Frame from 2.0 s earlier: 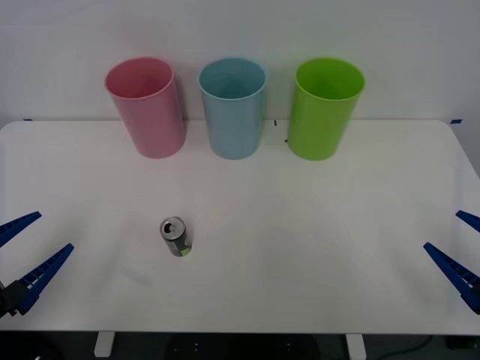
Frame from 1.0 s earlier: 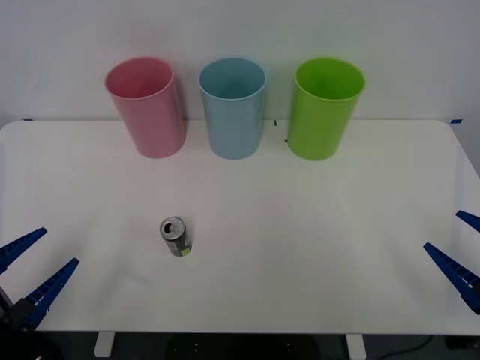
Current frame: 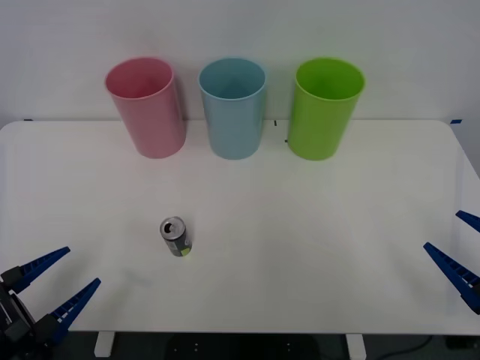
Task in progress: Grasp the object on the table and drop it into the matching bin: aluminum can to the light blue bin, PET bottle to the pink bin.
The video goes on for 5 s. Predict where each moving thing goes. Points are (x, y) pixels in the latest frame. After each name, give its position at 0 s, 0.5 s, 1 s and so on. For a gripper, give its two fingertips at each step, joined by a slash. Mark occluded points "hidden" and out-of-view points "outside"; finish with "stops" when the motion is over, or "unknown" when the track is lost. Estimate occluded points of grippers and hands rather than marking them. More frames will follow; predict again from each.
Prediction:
robot's left gripper: (96, 281)/(68, 252) (114, 275)/(87, 246) (129, 268)/(102, 239) (142, 261)/(116, 231) (158, 259)/(132, 228) (170, 257)/(145, 226) (182, 255)/(157, 224) (198, 252)/(173, 222) (206, 248)/(180, 218) (199, 239)/(187, 225) (191, 231)/(189, 229)

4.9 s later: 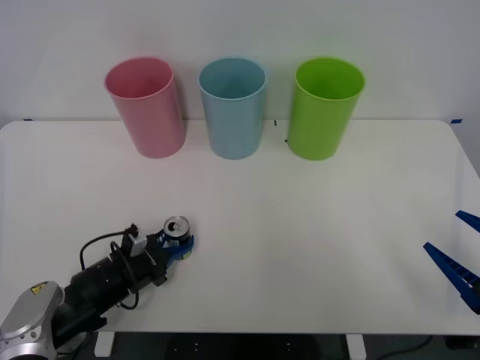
black aluminum can: (178, 238) (171, 226) (161, 202) (155, 164) (156, 110) (169, 80) (181, 49) (202, 41) (223, 33) (232, 29) hidden
robot's left gripper: (192, 232)/(190, 229) (185, 221)/(183, 219) (176, 196)/(173, 193) (168, 155)/(165, 153) (170, 107)/(167, 106) (170, 64)/(167, 63) (191, 44)/(188, 44) (218, 28)/(214, 27) (236, 21)/(233, 20) (240, 22)/(235, 21) (255, 25)/(217, 17)

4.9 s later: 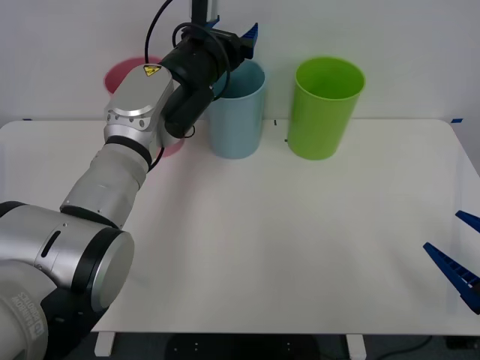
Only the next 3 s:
robot's left gripper: (252, 25)/(223, 18) (254, 25)/(211, 17) (240, 35)/(200, 27) (205, 53)/(167, 46) (152, 87)/(116, 77) (93, 137)/(56, 119) (51, 190)/(14, 163)

